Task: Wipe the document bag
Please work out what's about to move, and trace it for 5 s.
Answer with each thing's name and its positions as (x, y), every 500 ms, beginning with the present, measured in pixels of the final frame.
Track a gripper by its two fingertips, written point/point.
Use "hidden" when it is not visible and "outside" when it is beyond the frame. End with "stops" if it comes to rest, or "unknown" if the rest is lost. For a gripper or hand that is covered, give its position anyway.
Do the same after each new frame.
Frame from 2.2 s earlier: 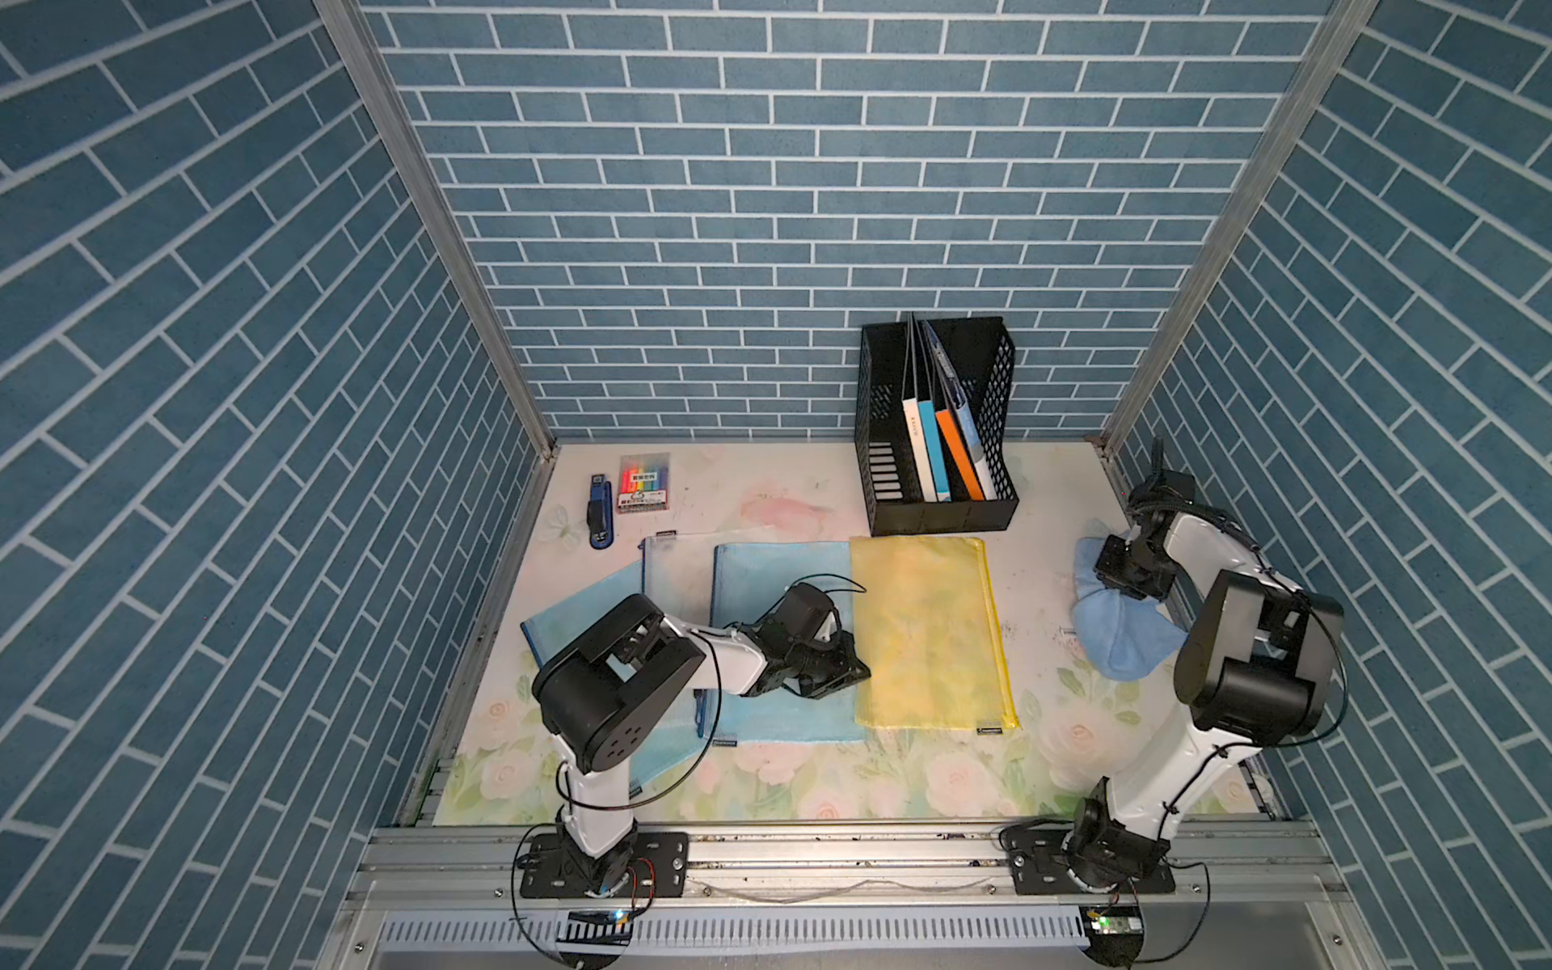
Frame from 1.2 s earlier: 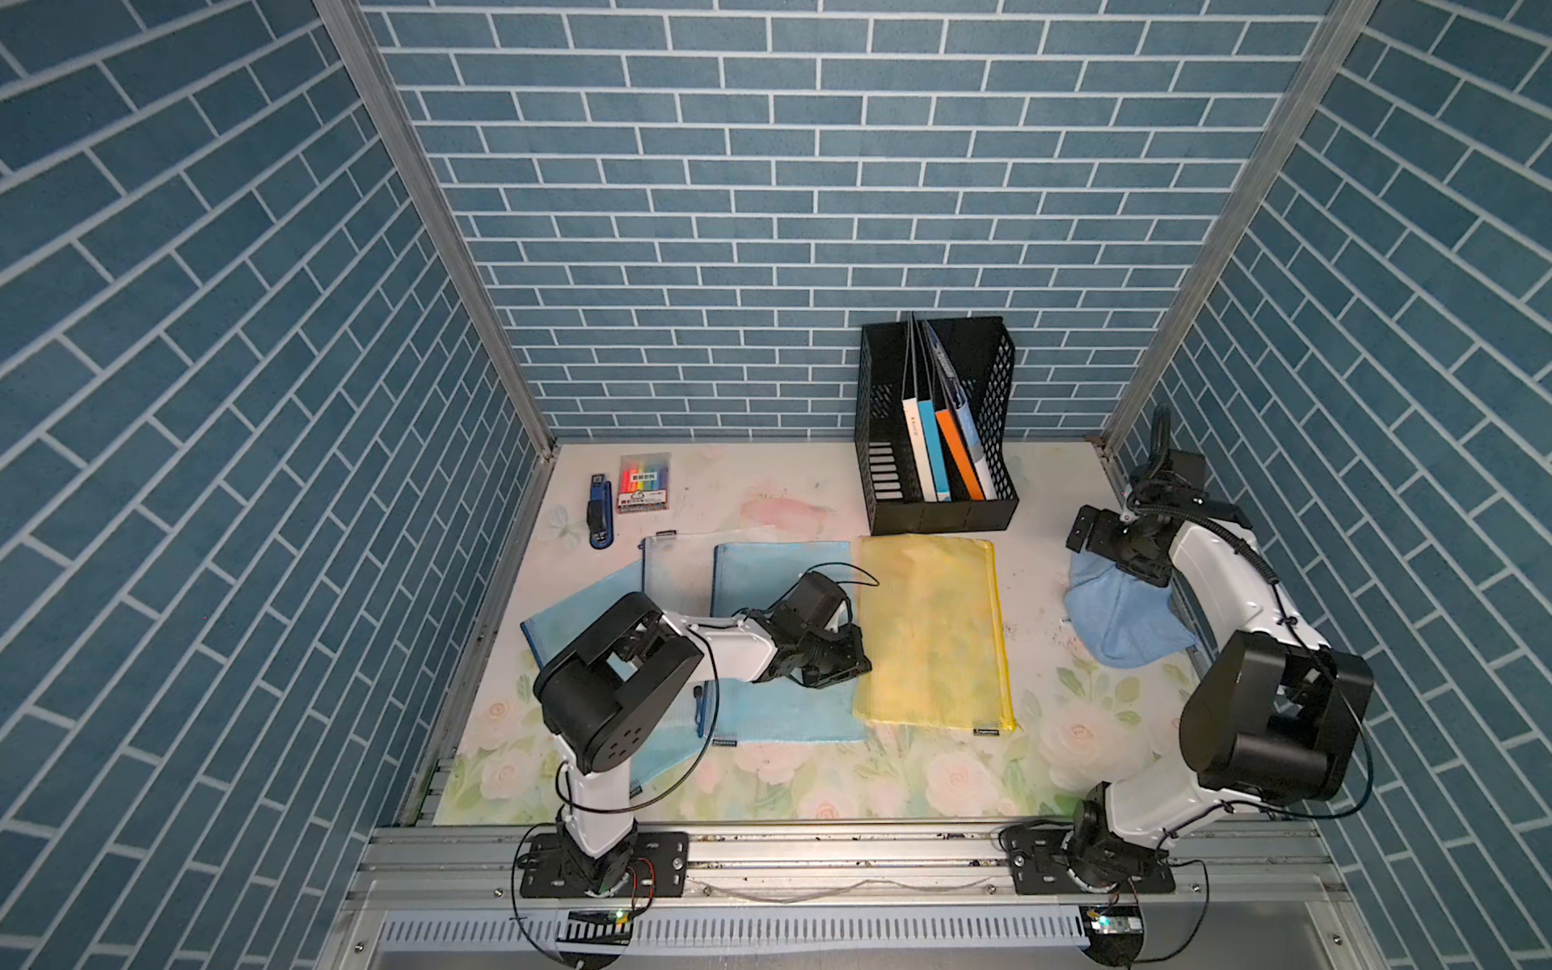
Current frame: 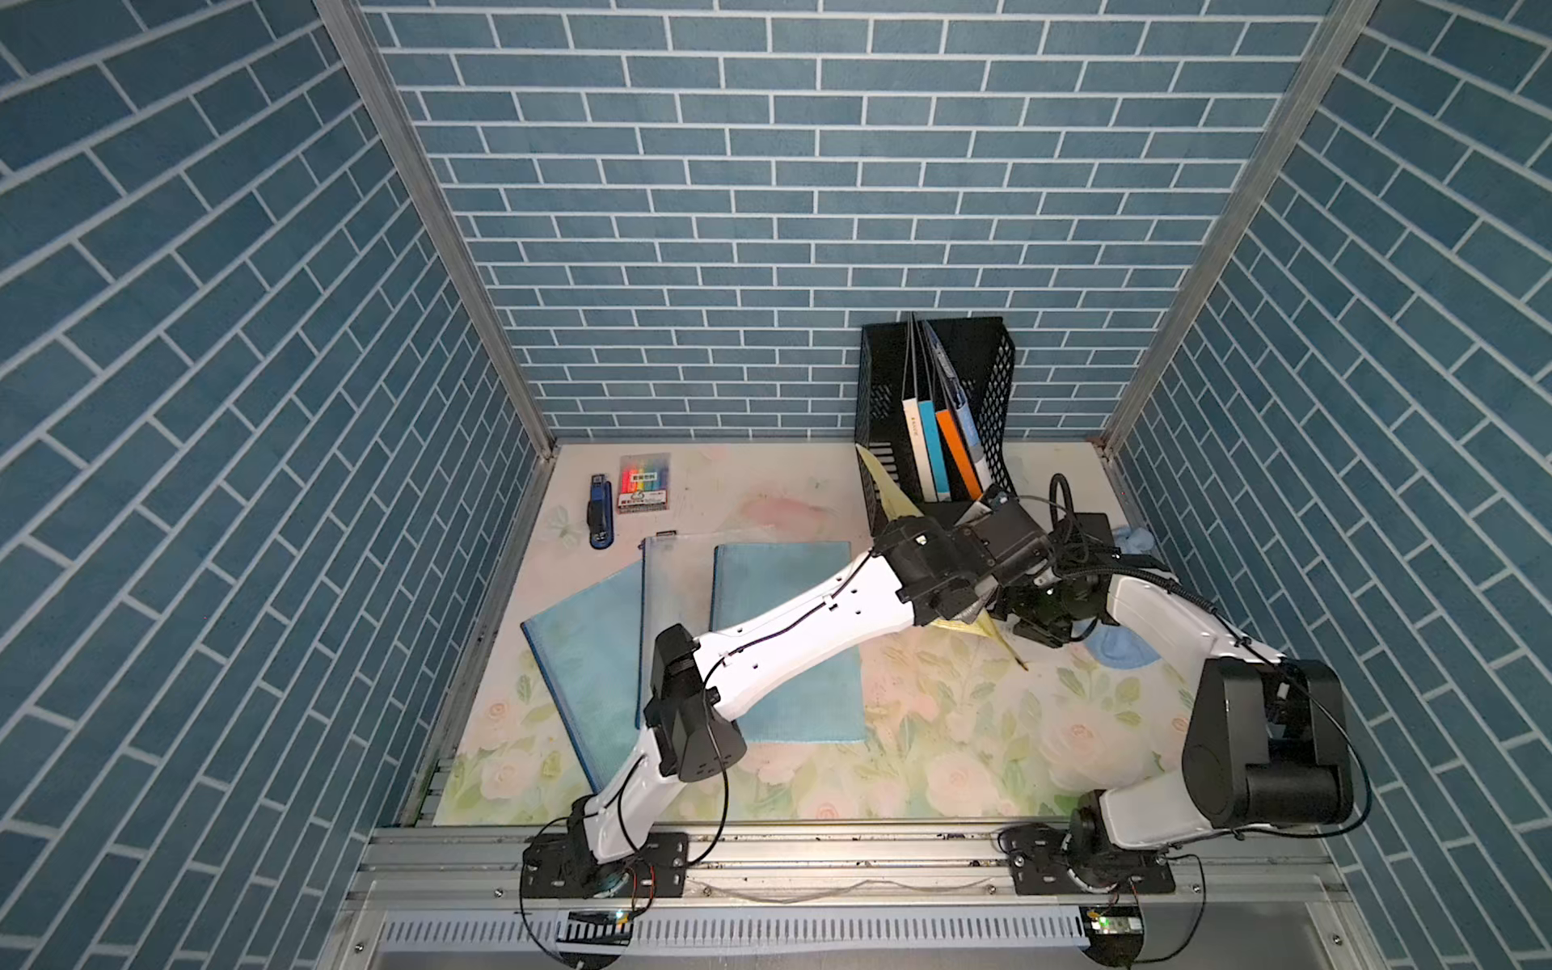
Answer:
yellow document bag: (943, 565) (912, 606) (949, 602) (968, 629) (976, 654) (979, 666) (980, 658) (980, 643) (982, 634) stops
robot's left gripper: (942, 564)/(942, 565) (912, 588)/(912, 589) (940, 612)/(940, 612) (947, 668)/(947, 669) (928, 700)/(928, 711) (909, 640)/(936, 701) (862, 626)/(908, 677) (762, 601)/(820, 616) (733, 616)/(790, 620) (707, 609)/(762, 601) (691, 615)/(745, 603)
robot's right gripper: (981, 611)/(1013, 629) (980, 603)/(1008, 623) (1016, 588)/(1041, 618) (1084, 587)/(1114, 624) (1092, 590)/(1126, 625) (1011, 632)/(1052, 655) (985, 638)/(1032, 651) (983, 588)/(1027, 598) (987, 566)/(1034, 576) (1091, 532)/(1151, 557) (1091, 572)/(1147, 599)

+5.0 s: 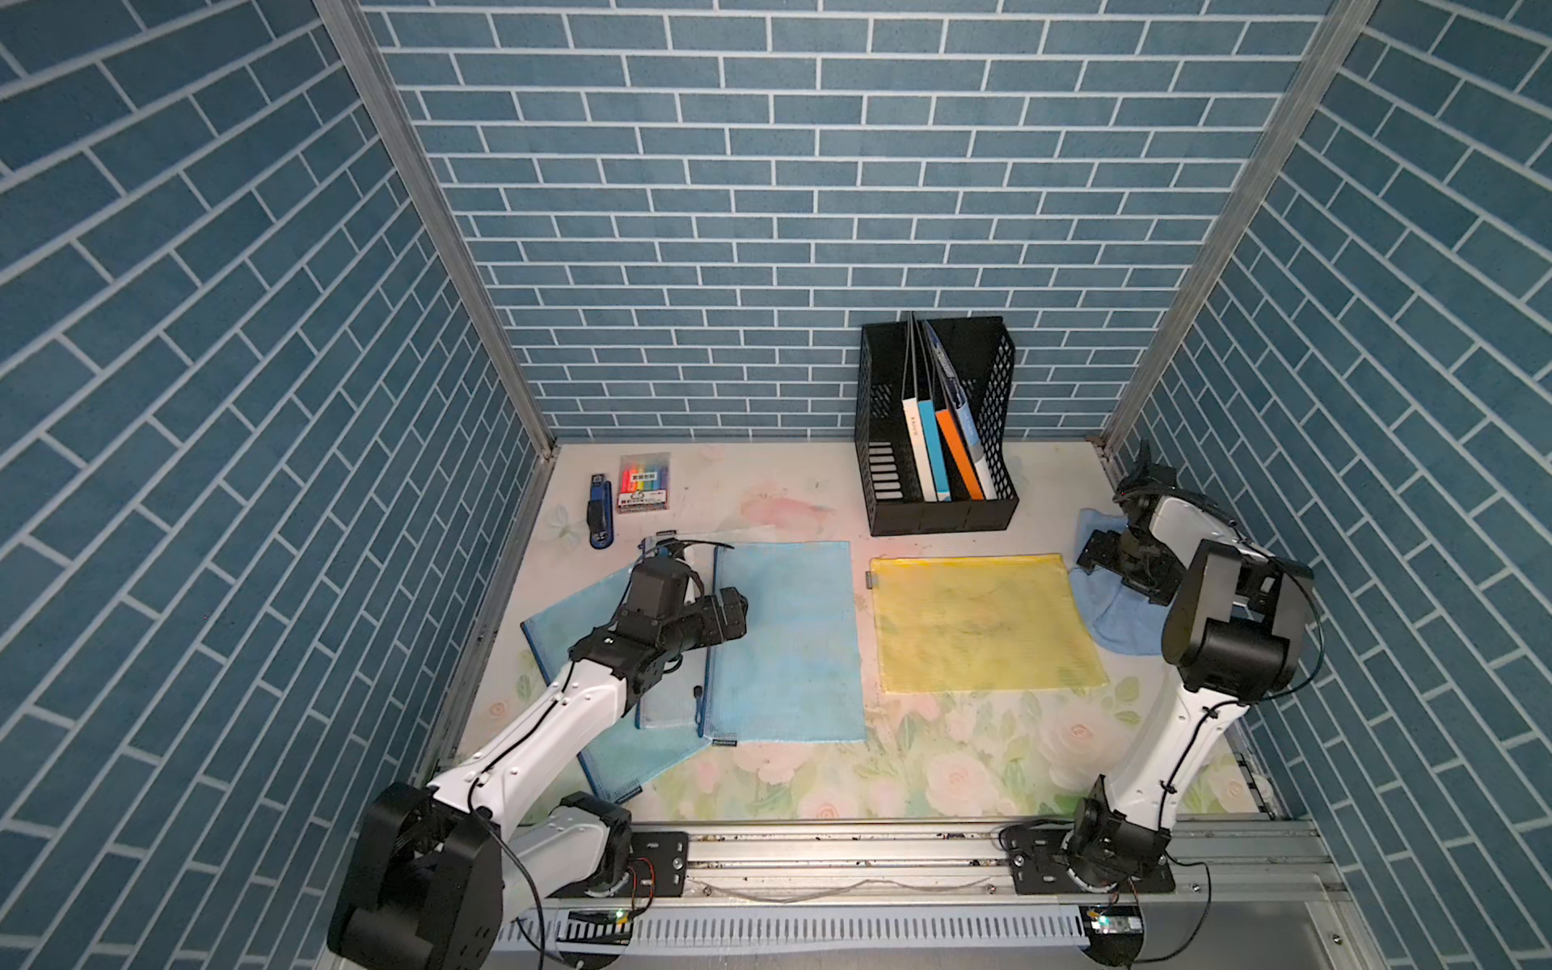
light blue cloth: (1128, 584) (1128, 582) (1123, 575) (1116, 555) (1055, 514) (915, 569) (832, 606) (829, 613) (826, 610) (825, 597) (829, 586)
robot's left gripper: (691, 615)/(745, 603) (684, 613)/(739, 600) (682, 611)/(738, 597) (670, 611)/(724, 592) (680, 633)/(730, 611) (699, 622)/(741, 607) (717, 620)/(747, 610) (736, 622)/(744, 619) stops
robot's right gripper: (1091, 572)/(1147, 599) (1089, 582)/(1122, 600) (1102, 585)/(1104, 587) (1106, 529)/(1109, 530) (1050, 482)/(1053, 482) (856, 550)/(858, 549) (819, 615)/(821, 614) (808, 628)/(810, 628) (788, 636)/(815, 624) (806, 590)/(837, 572) (797, 579)/(836, 557)

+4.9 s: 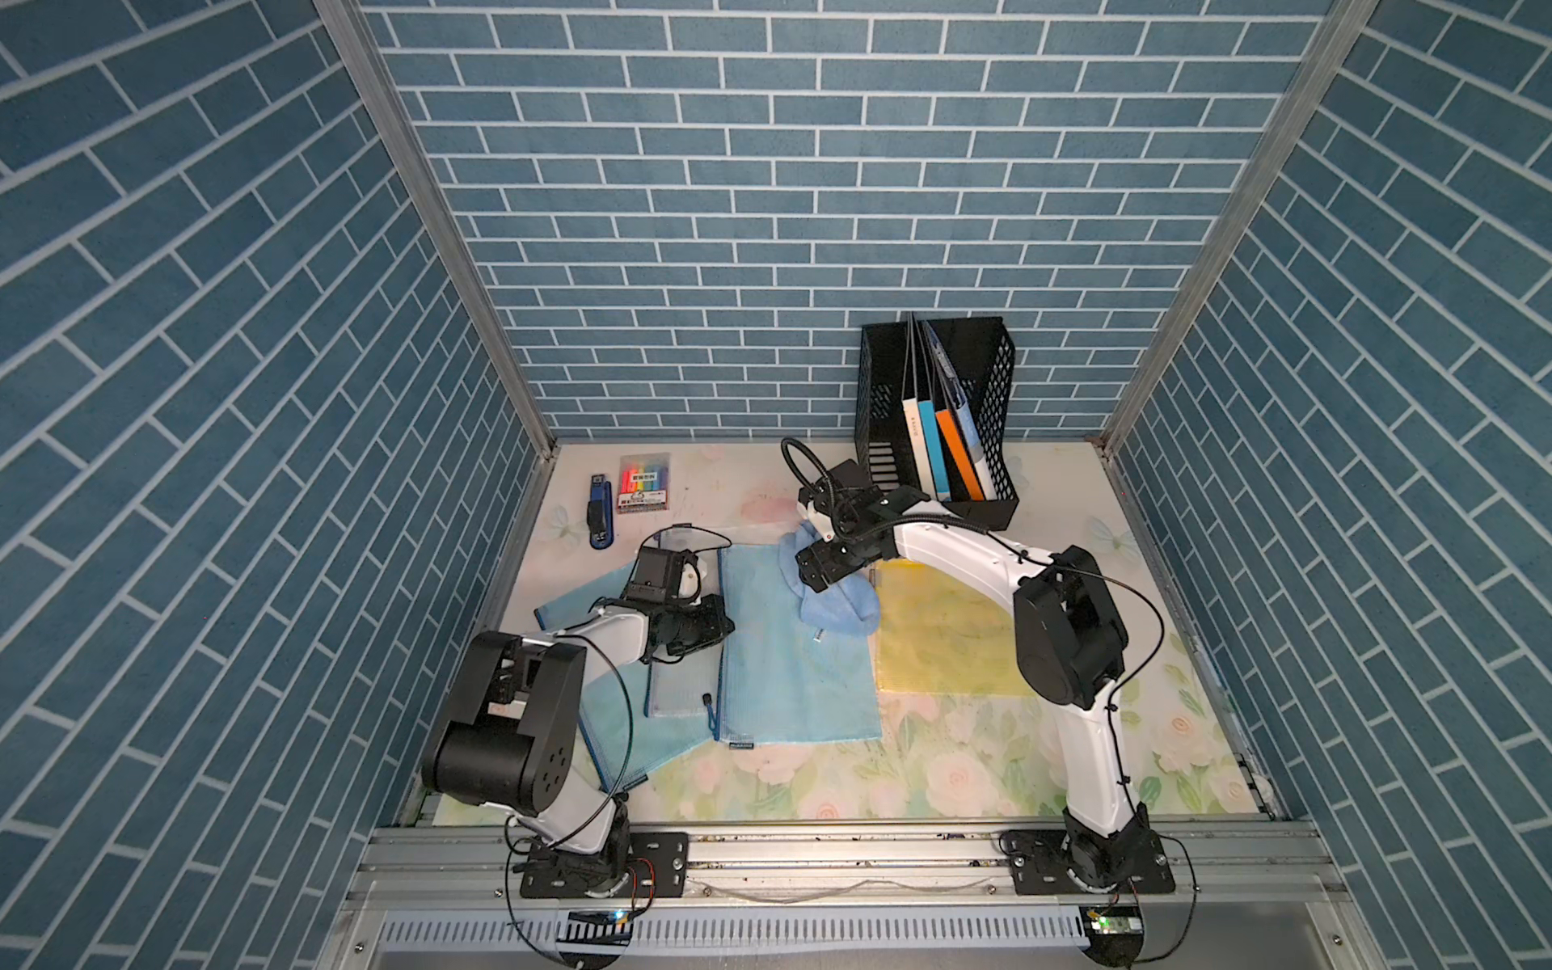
light blue cloth: (829, 587) (827, 582) (777, 596) (771, 593) (795, 580) (766, 596) (827, 589) (768, 651) (827, 594) (761, 647) (841, 599)
robot's right gripper: (803, 577)/(843, 555) (810, 581)/(828, 572) (734, 590)/(739, 587) (784, 577)/(786, 576) (775, 575)/(777, 574) (775, 594)/(777, 593) (814, 586)/(816, 585) (753, 634)/(755, 633) (821, 594)/(823, 593) (741, 646)/(743, 644) (841, 596)/(843, 595)

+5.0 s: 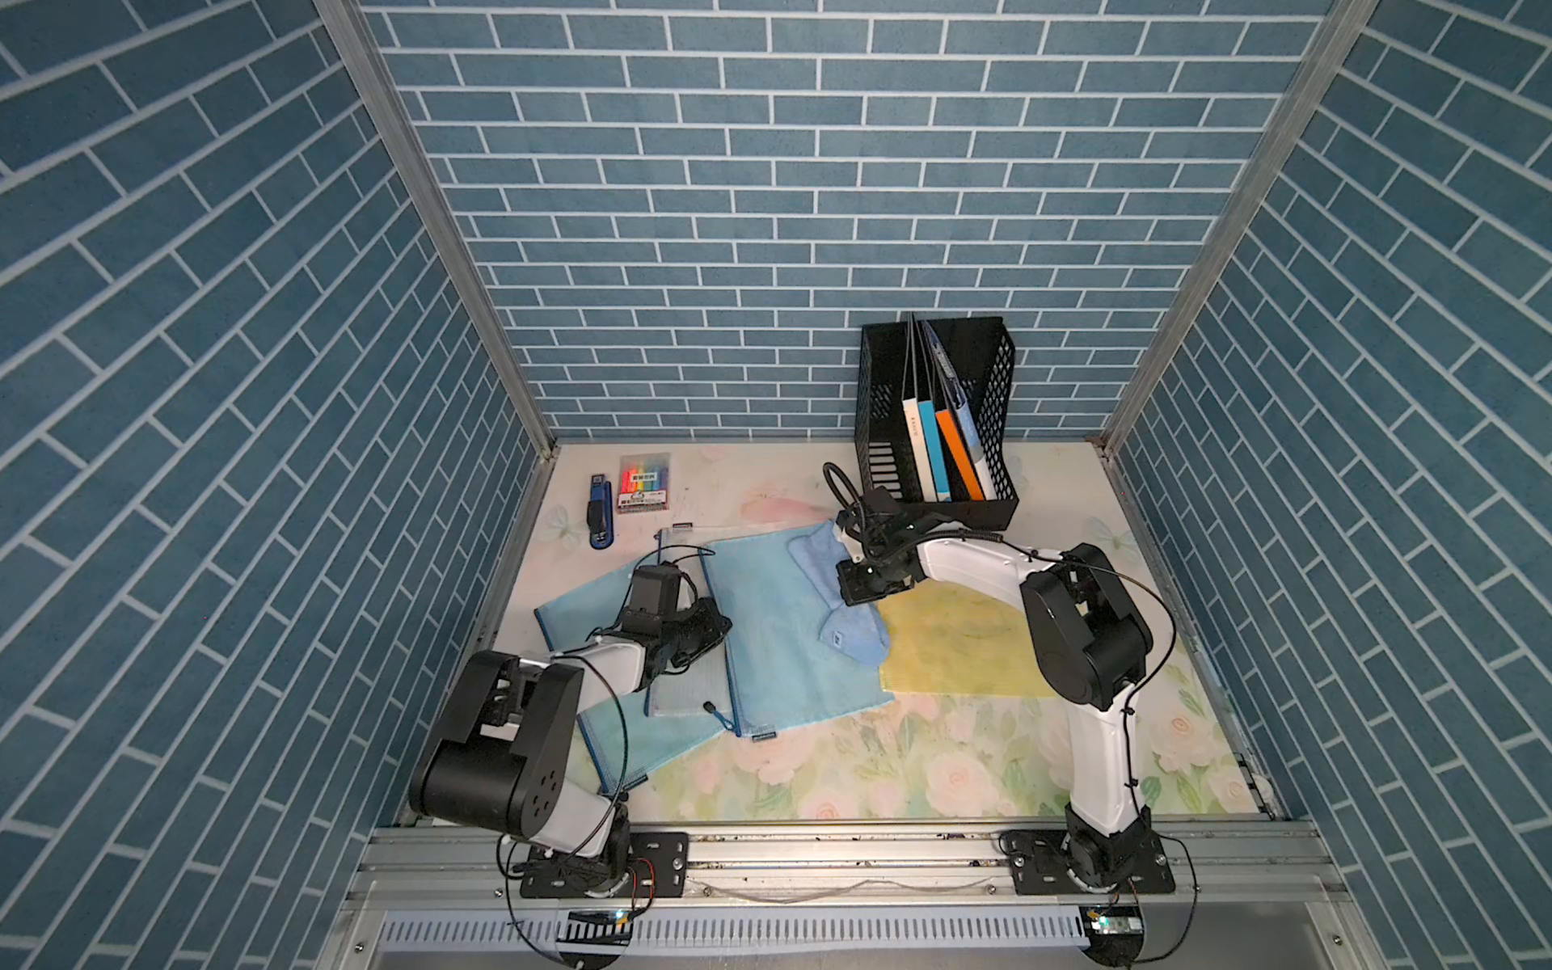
blue document bag: (791, 628) (786, 620) (778, 608) (778, 603) (776, 601) (776, 601) (776, 601) (776, 601) (758, 599) (711, 570) (675, 568)
light blue cloth: (841, 599) (772, 638) (809, 615) (789, 640) (790, 650) (832, 629) (785, 671) (840, 662) (852, 624) (845, 591) (839, 605)
robot's left gripper: (728, 624)/(729, 623) (725, 618)/(726, 617) (717, 606)/(718, 605) (717, 603)/(718, 602) (719, 604)/(719, 603) (719, 605)/(719, 604) (719, 605)/(720, 604) (718, 605)/(720, 604) (708, 591)/(709, 591) (675, 543)/(676, 543) (624, 529)/(625, 529)
robot's right gripper: (841, 596)/(843, 595) (726, 658)/(728, 656) (837, 594)/(839, 593) (758, 644)/(760, 643) (779, 656)/(781, 654) (837, 624)/(839, 623) (749, 674)/(751, 672) (845, 660)/(847, 658) (852, 619)/(854, 618) (832, 565)/(835, 564) (819, 592)/(822, 592)

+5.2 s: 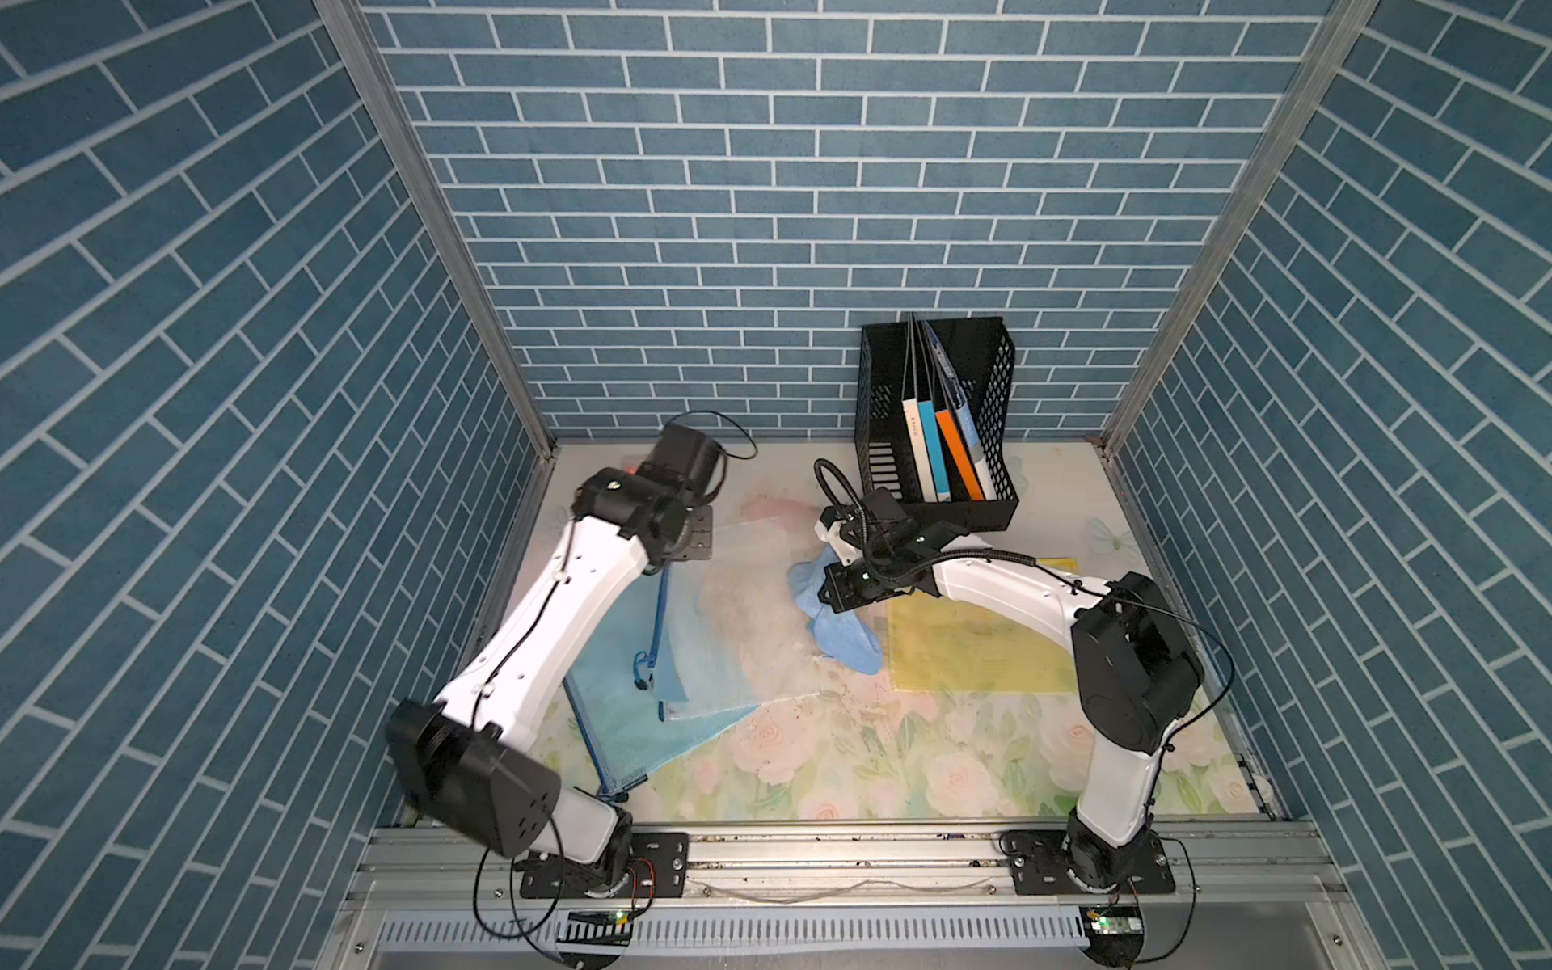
blue document bag: (662, 570) (725, 604) (768, 612) (793, 616) stops
blue document bag: (643, 664) (643, 664) (643, 664) (643, 664) (643, 664) (643, 664) (643, 664) (647, 659) (649, 649) (652, 645) (665, 638)
light blue cloth: (837, 614) (871, 612) (911, 605) (936, 602) (944, 606) (924, 609) (876, 619) (861, 644) stops
robot's left gripper: (672, 539)/(674, 539) (777, 568)/(778, 568) (824, 577)/(825, 576) (861, 587)/(863, 587) (856, 606)/(875, 596) (811, 559)/(846, 540) (710, 610)/(745, 587) (709, 619)/(744, 596) (706, 611)/(743, 591) (716, 613)/(754, 596) (742, 605)/(773, 592)
robot's right gripper: (821, 596)/(823, 596) (863, 606)/(865, 605) (896, 565)/(899, 564) (925, 570)/(928, 570) (929, 576)/(932, 575) (928, 572)/(930, 571) (854, 595)/(857, 594) (849, 647)/(851, 646) stops

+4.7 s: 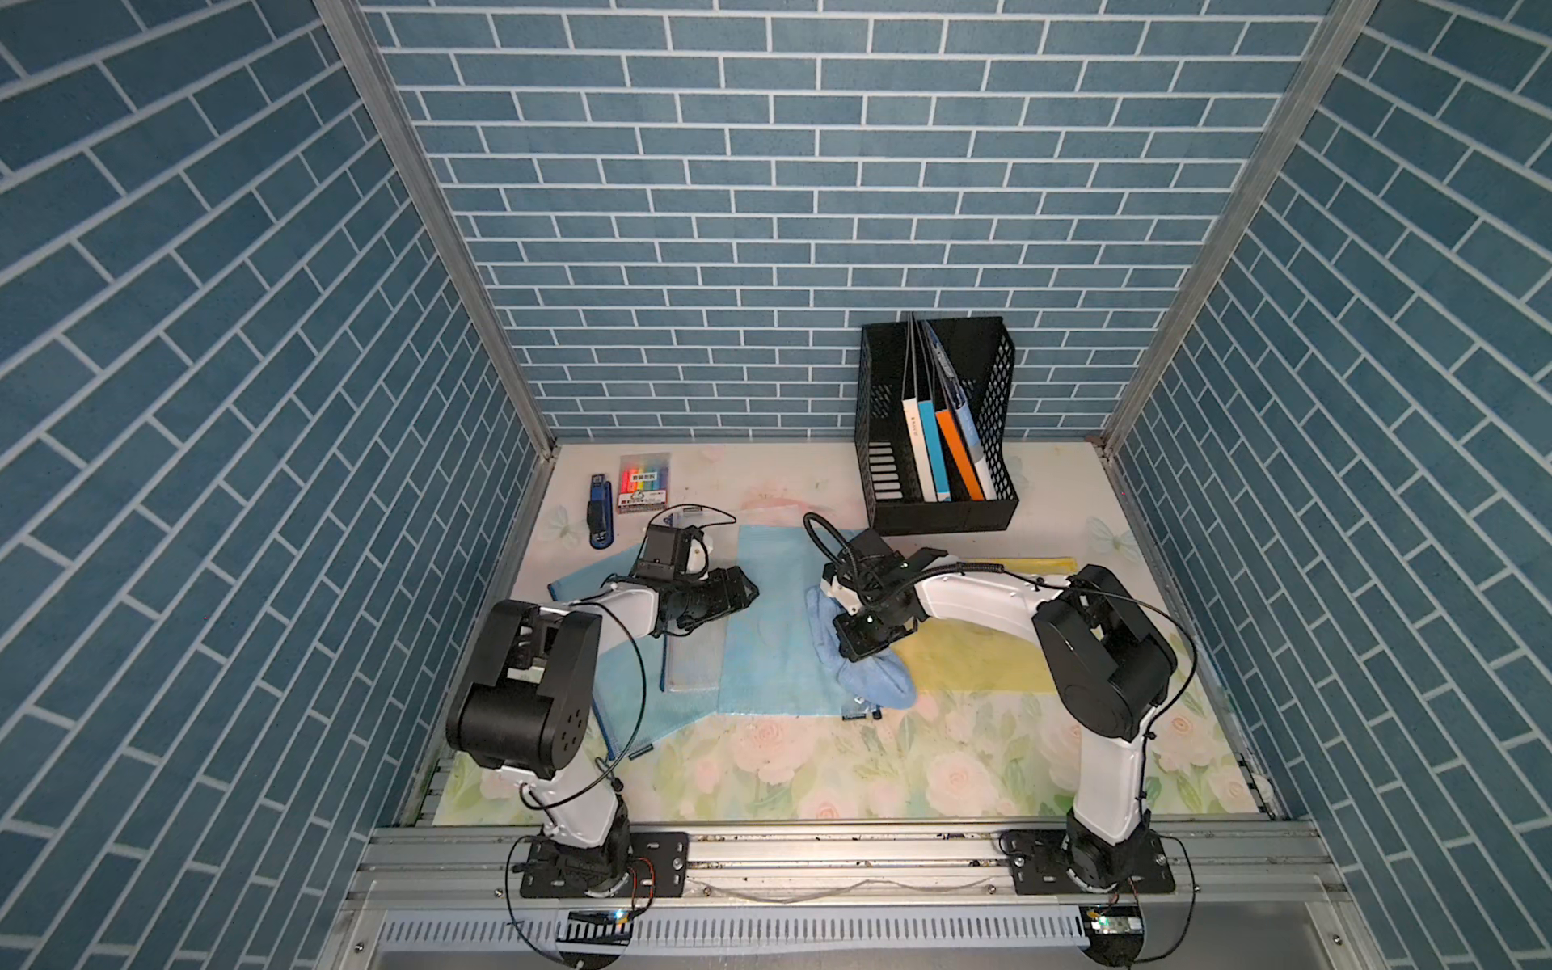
light blue cloth: (856, 647) (856, 647) (856, 647) (812, 609) (790, 600) (768, 592) (782, 578) (840, 563) (846, 577) (851, 592) (774, 635)
robot's left gripper: (722, 607)/(758, 592) (749, 610)/(770, 601) (749, 610)/(754, 608) (759, 628)/(759, 628) stops
robot's right gripper: (842, 655)/(844, 654) (841, 655)/(843, 654) (842, 653)/(844, 652) (786, 598)/(789, 597) (784, 604)/(786, 603) (757, 572)/(759, 571) (773, 584)/(774, 584) (816, 575)/(818, 575) (768, 626)/(770, 625) (838, 585)/(840, 584) (757, 629)/(759, 628)

